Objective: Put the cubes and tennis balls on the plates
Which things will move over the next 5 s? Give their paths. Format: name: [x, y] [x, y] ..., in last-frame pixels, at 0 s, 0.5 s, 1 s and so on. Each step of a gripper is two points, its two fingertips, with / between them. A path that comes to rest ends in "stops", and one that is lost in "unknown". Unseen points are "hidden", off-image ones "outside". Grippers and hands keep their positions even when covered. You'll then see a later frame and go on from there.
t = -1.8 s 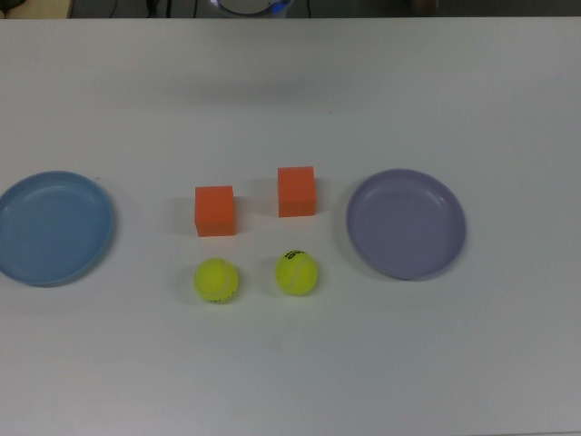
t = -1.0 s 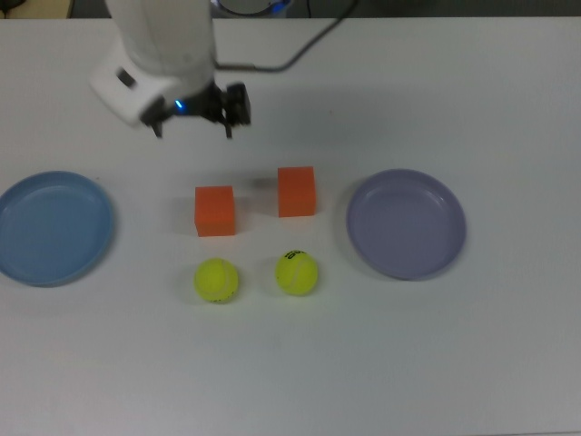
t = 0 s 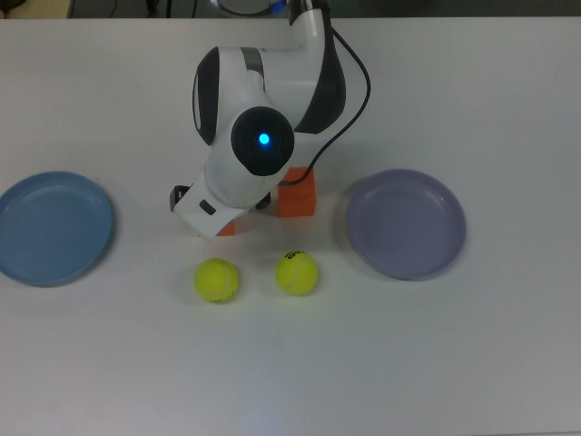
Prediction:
orange cube: [215, 211] [180, 216] [95, 223] [65, 229] stops
orange cube: [297, 192] [297, 192] [297, 192] [297, 192] [297, 192] [297, 192] [295, 193] [284, 198] [155, 210] [39, 206] [8, 217]
gripper: [184, 207]/[233, 207] [154, 211]/[191, 216] [40, 206]/[78, 217] [25, 207]/[82, 225] [133, 184]/[194, 191] [248, 170]/[301, 169] [269, 179]/[317, 176] [268, 191]/[301, 190] [137, 187]/[175, 196] outside/[23, 200] outside/[1, 201]

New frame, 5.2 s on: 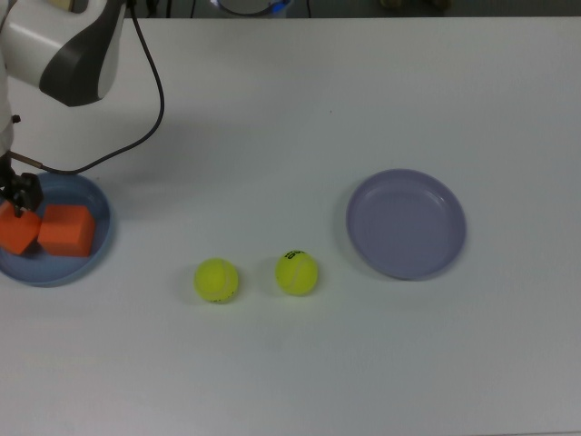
yellow tennis ball: [216, 280] [216, 280] [216, 280] [217, 280] [221, 282] [284, 262] [379, 208] [371, 219] stops
gripper: outside/[14, 206] [45, 222]/[108, 236] [187, 249]/[245, 252] [188, 266]/[243, 267] [193, 284]/[235, 283] [233, 282]/[278, 281] [350, 216]/[388, 212] [354, 216]/[407, 217] [275, 248]/[331, 255] [259, 264]/[313, 269] [265, 267]/[302, 270]

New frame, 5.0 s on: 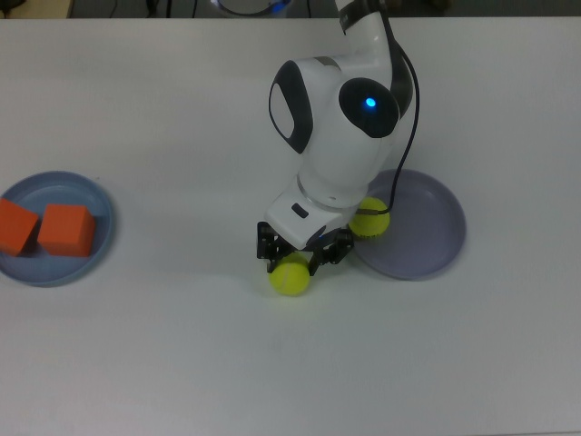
yellow tennis ball: [290, 273] [358, 264] [406, 242] [419, 233] [443, 226] stops
gripper: [265, 267]/[302, 270] [323, 262]/[362, 262] [386, 227]/[427, 223] [383, 185]/[445, 184] [226, 68]/[298, 77] outside/[194, 4] outside outside outside outside outside

